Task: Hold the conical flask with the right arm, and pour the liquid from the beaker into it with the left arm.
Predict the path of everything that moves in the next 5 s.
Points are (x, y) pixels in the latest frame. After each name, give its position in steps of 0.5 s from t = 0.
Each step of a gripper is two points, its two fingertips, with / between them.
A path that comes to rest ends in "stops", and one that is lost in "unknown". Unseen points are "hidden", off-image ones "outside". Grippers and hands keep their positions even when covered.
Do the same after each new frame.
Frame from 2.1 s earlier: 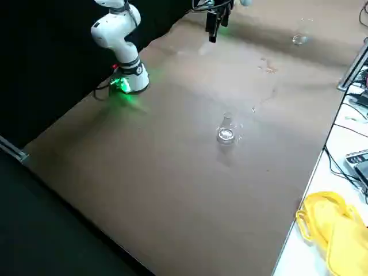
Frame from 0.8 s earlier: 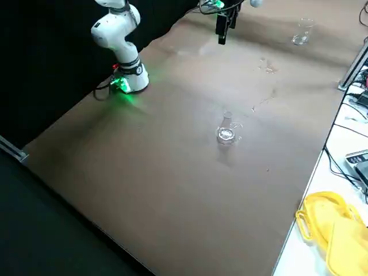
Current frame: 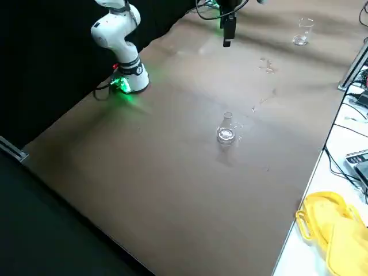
glass conical flask: (227, 129) (227, 129) (227, 129) (227, 129) (227, 129) (227, 129) (227, 129) (227, 129) (228, 128) (230, 126) (233, 122)
robot's left gripper: outside outside (320, 1)/(335, 2) (311, 16)/(326, 18) (302, 26)/(317, 28) (299, 28)/(313, 31) (298, 29)/(313, 32) (296, 32)/(310, 36) (295, 34)/(309, 37) (295, 34)/(309, 37) (304, 27)/(319, 30)
robot's right gripper: (227, 46)/(223, 29) (229, 67)/(218, 49) (228, 97)/(213, 81) (230, 113)/(212, 101) (232, 121)/(215, 111) (231, 123)/(214, 115) (233, 122)/(216, 114) (232, 120)/(220, 114) (231, 118)/(223, 114) (233, 115)/(226, 112) (239, 107)/(231, 104)

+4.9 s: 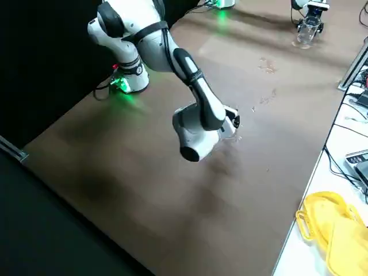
glass conical flask: (231, 124) (245, 109) (258, 93) (269, 69) (273, 62) (276, 56) (278, 54) (279, 53) stops
clear glass beaker: (308, 30) (311, 26) (312, 23) (310, 20) (307, 20) (304, 21) (303, 21) stops
robot's left gripper: (303, 28)/(317, 32) (307, 24)/(322, 27) (304, 24)/(319, 27) (300, 22)/(317, 25) (297, 22)/(313, 26) (295, 22)/(310, 27) (294, 22)/(309, 27) stops
robot's right gripper: (238, 109)/(230, 106) (252, 92)/(245, 89) (266, 73)/(258, 70) (275, 58)/(269, 56) (282, 45)/(276, 42) (287, 43)/(282, 39) (288, 42)/(283, 39) stops

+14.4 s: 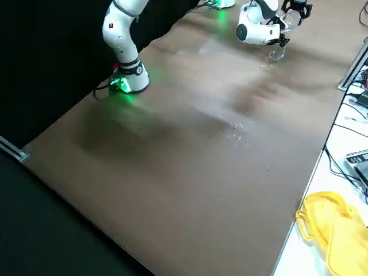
glass conical flask: (279, 48) (279, 48) (279, 48) (282, 51) (284, 59) (283, 68) (281, 76) (271, 80) (258, 82) (242, 93) (232, 104)
clear glass beaker: (290, 21) (294, 17) (298, 12) (308, 6) (316, 3) (316, 8) (315, 13) (312, 19) (309, 25) (310, 24) (312, 22)
robot's left gripper: (285, 20)/(299, 25) (285, 20)/(299, 25) (287, 17)/(301, 22) (302, 3)/(318, 8) outside/(329, 1) (313, 4)/(328, 8) (308, 14)/(323, 17) (303, 23)/(317, 25) (301, 25)/(315, 27) (302, 24)/(317, 26) (308, 19)/(323, 20)
robot's right gripper: (288, 40)/(284, 36) (288, 40)/(284, 36) (288, 39)/(284, 35) (290, 41)/(286, 37) (297, 50)/(293, 46) (302, 64)/(299, 59) (294, 68)/(291, 64) (283, 59)/(279, 55) (266, 68)/(261, 64) (249, 82)/(242, 79) (235, 102)/(228, 98)

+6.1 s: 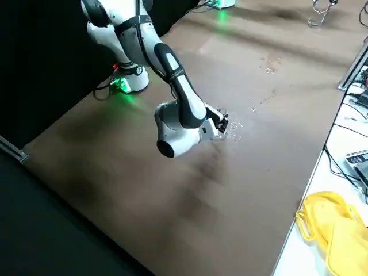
robot's left gripper: (314, 5)/(329, 8) (314, 6)/(328, 8) (311, 6)/(324, 10) (309, 9)/(322, 12) (309, 8)/(322, 11) (309, 6)/(323, 9) outside outside outside outside outside
robot's right gripper: (227, 116)/(219, 111) (228, 123)/(212, 112) (226, 131)/(211, 118) (241, 120)/(228, 102) (252, 105)/(244, 85) (256, 89)/(252, 68) (258, 68)/(261, 49) (239, 39)/(248, 23) (224, 18)/(237, 4) (218, 26)/(231, 13) (217, 29)/(231, 16)

